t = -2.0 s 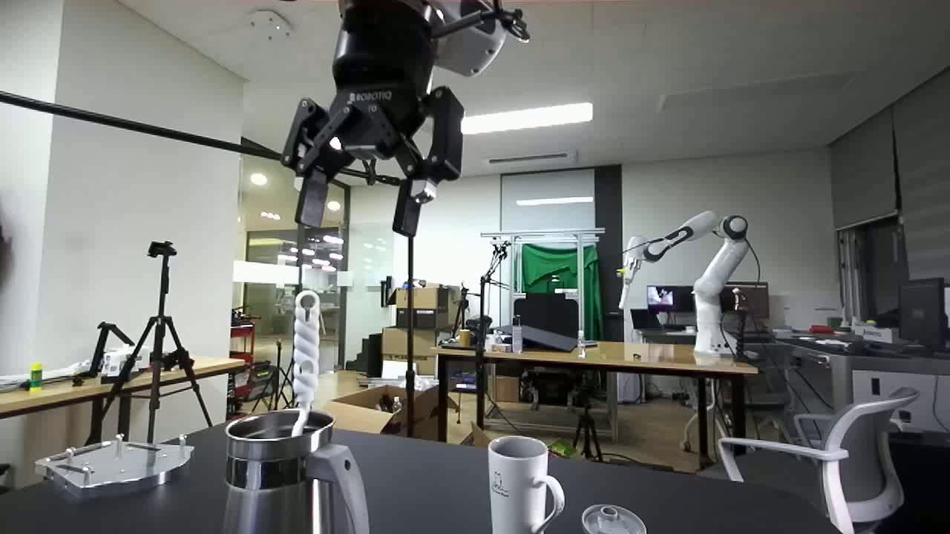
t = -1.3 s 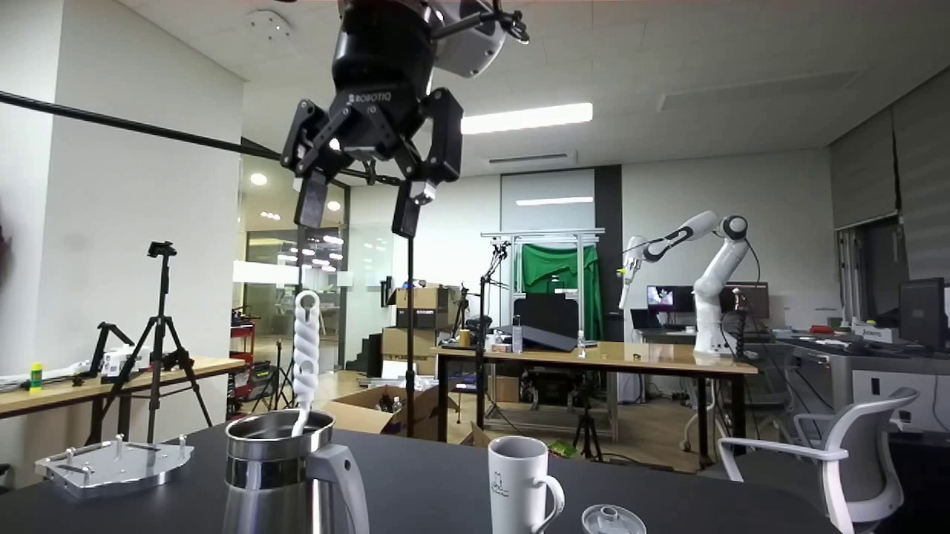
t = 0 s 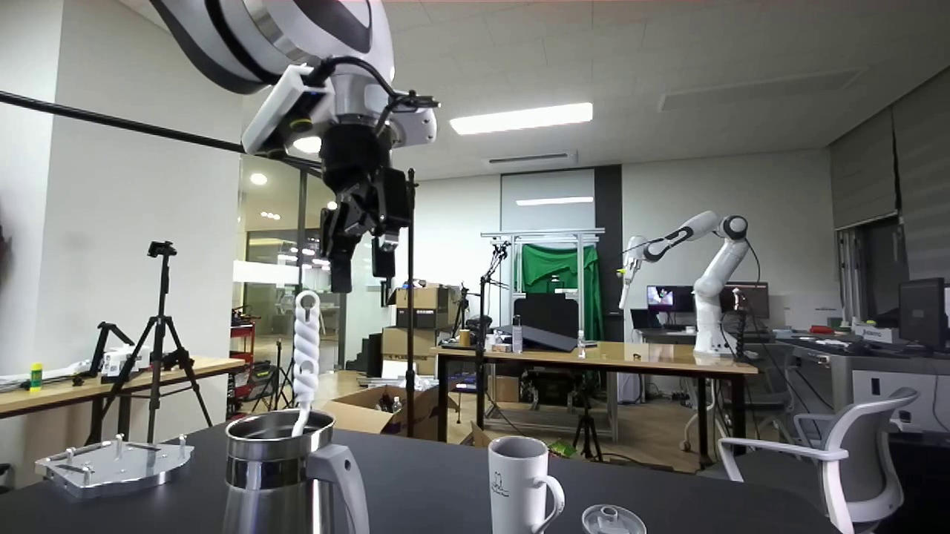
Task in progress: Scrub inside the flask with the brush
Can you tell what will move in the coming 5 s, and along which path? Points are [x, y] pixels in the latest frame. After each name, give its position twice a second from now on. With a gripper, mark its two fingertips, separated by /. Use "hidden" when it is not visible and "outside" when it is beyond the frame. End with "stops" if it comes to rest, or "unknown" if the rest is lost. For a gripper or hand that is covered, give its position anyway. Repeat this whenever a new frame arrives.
white spiral-handled brush: [301, 418] [301, 418] [301, 418] [299, 418] [294, 417] [266, 363] [275, 357] [291, 390] [286, 407] [277, 414] [260, 399]
steel flask with grey handle: [287, 490] [287, 490] [287, 490] [287, 490] [287, 490] [258, 495] [260, 494] [268, 490] [255, 489] [246, 488] [246, 488]
gripper: [383, 279]/[343, 293] [349, 307]/[319, 317] [310, 333]/[289, 334] [317, 356]/[306, 353] [306, 358]/[302, 357] [284, 267]/[278, 268] [302, 227]/[295, 229] [317, 336]/[310, 334] [313, 366]/[305, 364] [297, 312]/[289, 312] [278, 301]/[270, 301]

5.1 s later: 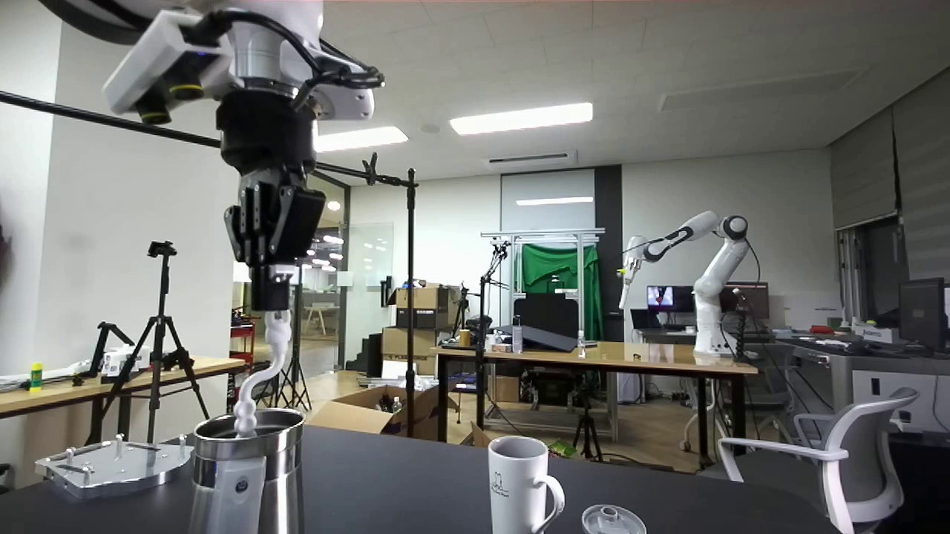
white spiral-handled brush: [258, 398] [256, 424] [254, 428] [251, 421] [253, 419] [259, 385] [270, 379] [276, 385] [276, 380] [275, 387] [284, 404]
gripper: [276, 309]/[268, 309] [271, 363]/[263, 362] [266, 333]/[257, 333] [264, 285]/[256, 285] [268, 351]/[260, 350] [276, 301]/[267, 301] [286, 256]/[278, 257] [290, 363]/[282, 361] [303, 319]/[293, 320] [303, 266]/[295, 267] [304, 367]/[296, 366]

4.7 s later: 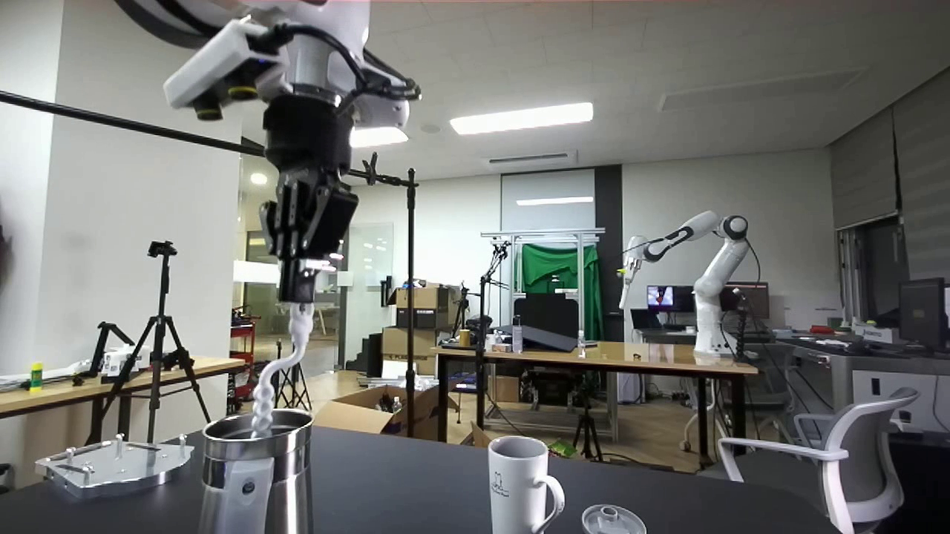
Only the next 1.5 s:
white spiral-handled brush: [275, 392] [289, 411] [291, 404] [302, 409]
gripper: [302, 303]/[293, 303] [314, 358]/[305, 358] [320, 281]/[310, 283] [317, 259]/[279, 268]

